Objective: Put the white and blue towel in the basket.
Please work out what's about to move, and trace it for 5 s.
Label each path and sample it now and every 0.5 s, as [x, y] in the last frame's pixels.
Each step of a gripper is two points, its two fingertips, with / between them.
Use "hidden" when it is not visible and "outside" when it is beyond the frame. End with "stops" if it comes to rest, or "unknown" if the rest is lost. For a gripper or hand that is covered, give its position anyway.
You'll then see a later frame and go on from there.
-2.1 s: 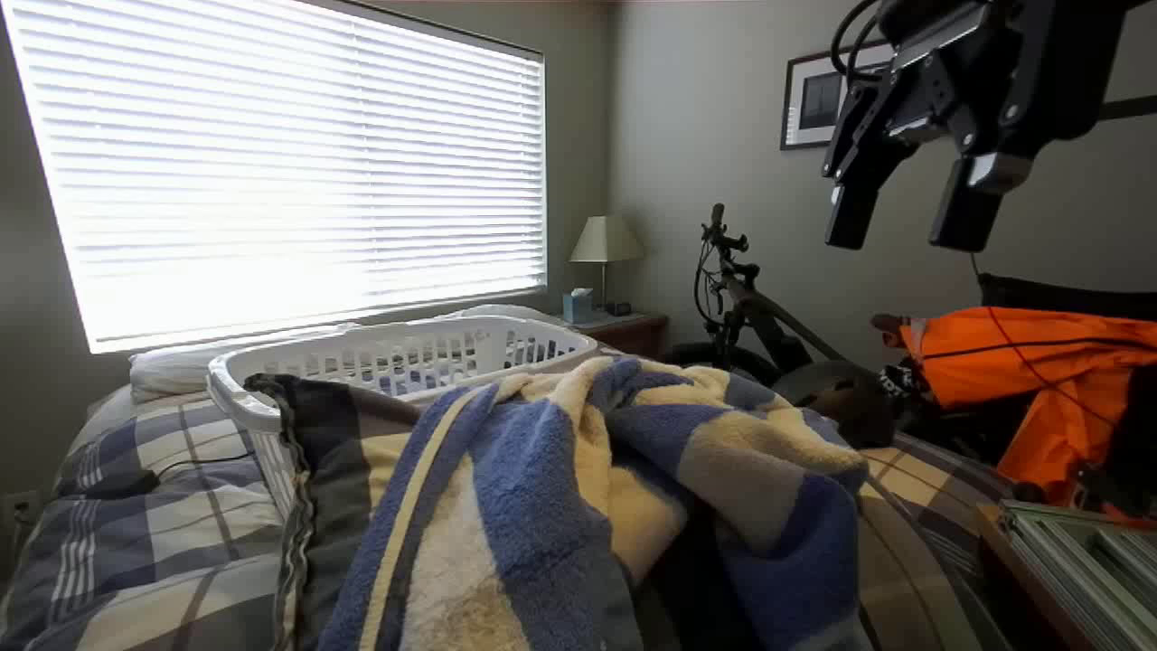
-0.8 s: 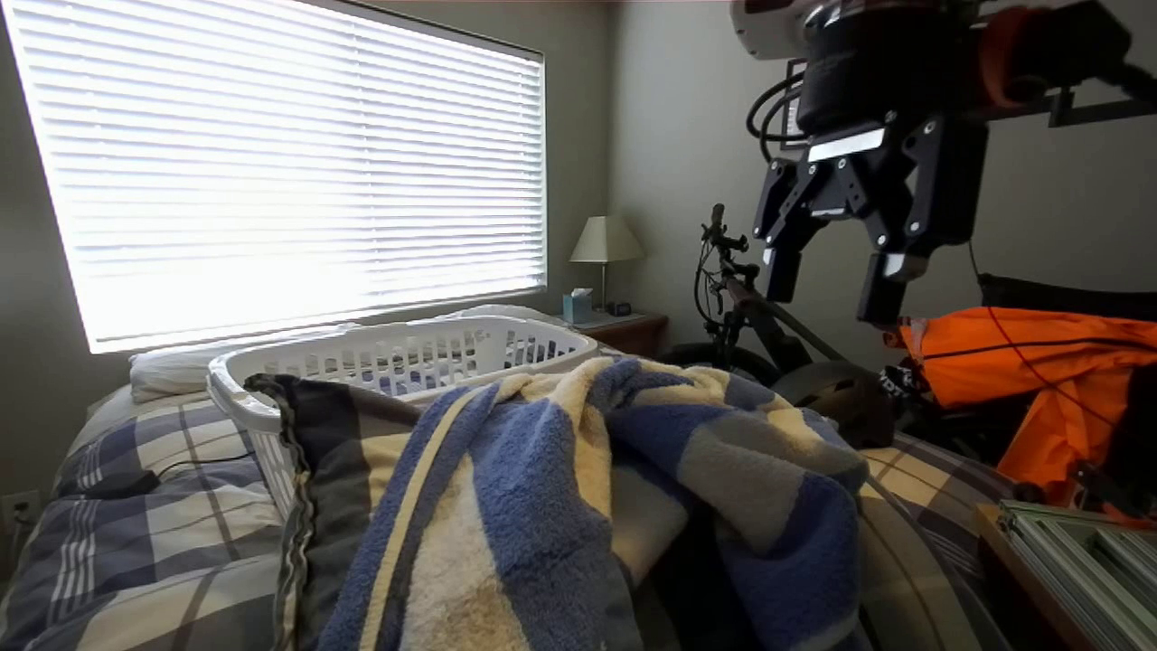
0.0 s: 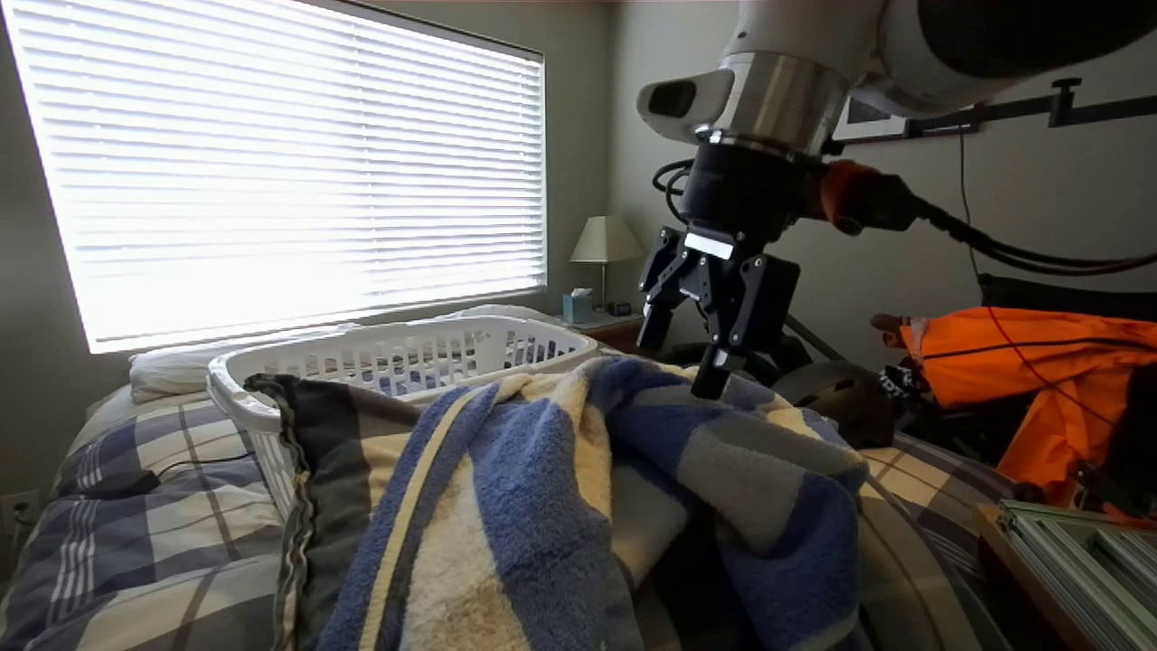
white and blue striped towel: [586, 497] [585, 501] [582, 499] [558, 436] [534, 373] [515, 330] [499, 302] [458, 260] [463, 236] [464, 264] [468, 295]
gripper: [650, 350]/[703, 395] [650, 405]/[685, 442] [654, 410]/[663, 420] [617, 325]/[621, 329] [549, 136]/[550, 139] [532, 105]/[532, 107] [506, 94]/[505, 97] [448, 69]/[447, 73] [438, 47]/[438, 53] [448, 104]/[448, 110] [451, 154]/[449, 160]

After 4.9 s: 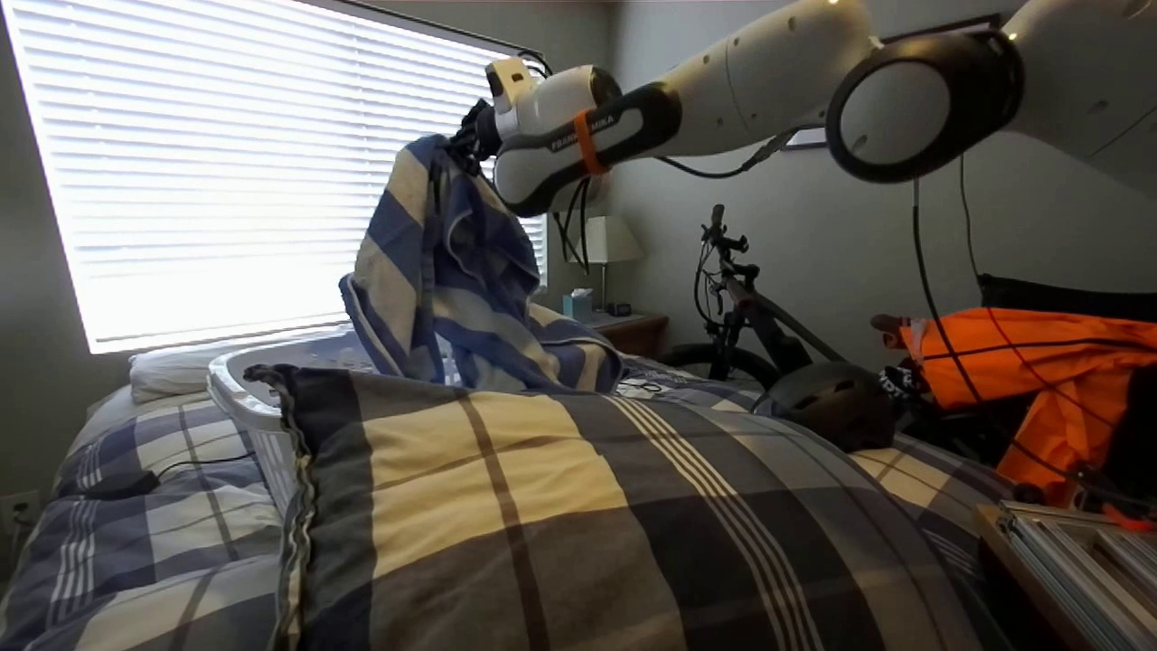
white and blue striped towel: [463, 289] [481, 311] [461, 338] [498, 379] stops
gripper: [446, 144]/[444, 150] [481, 178]/[479, 183] [436, 222]/[427, 244] [467, 207]/[458, 249] [515, 205]/[509, 243] [557, 193]/[546, 228] [551, 206]/[539, 241] [569, 274]/[545, 298] [583, 336]/[549, 353] [578, 341]/[543, 357] [535, 393]/[494, 407]

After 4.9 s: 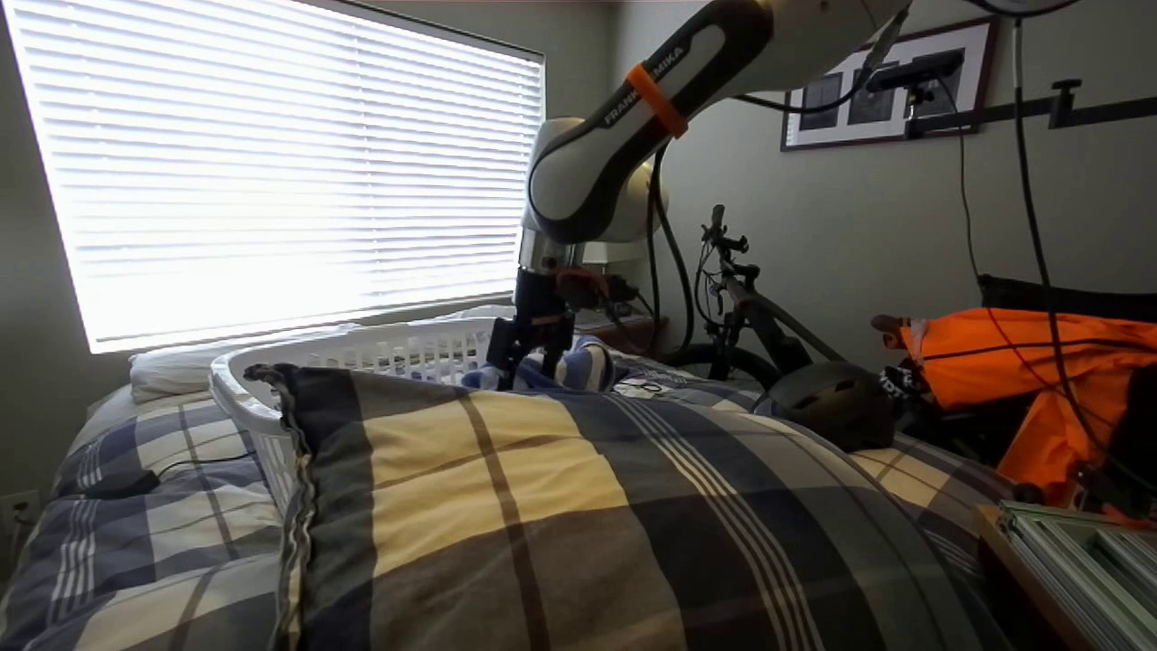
white and blue striped towel: [501, 383] [501, 387] [501, 387] [501, 385] [499, 365] [481, 326] [454, 313] [436, 306] [419, 300] [407, 298] [417, 316]
gripper: [547, 380]/[507, 395] [509, 414]/[466, 424] [504, 425]/[477, 432] [512, 416]/[506, 418] [492, 329]/[488, 333] [454, 217]/[450, 220] [436, 183]/[432, 187] [434, 177]/[430, 181] [414, 139]/[409, 143] [414, 165]/[410, 170] [428, 223]/[424, 228]

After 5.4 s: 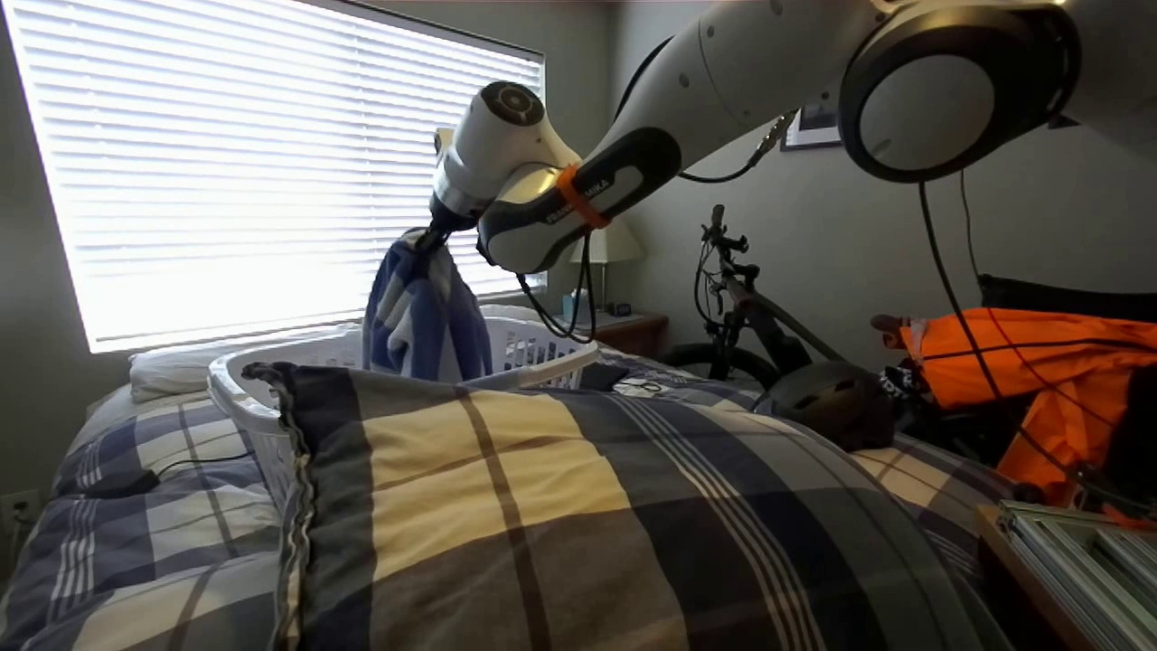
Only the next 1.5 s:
white and blue striped towel: [425, 331] [429, 346] [433, 362] [437, 376]
gripper: [433, 244]/[423, 256] [439, 225]/[413, 253] [485, 231]/[452, 254] [507, 238]/[471, 258]

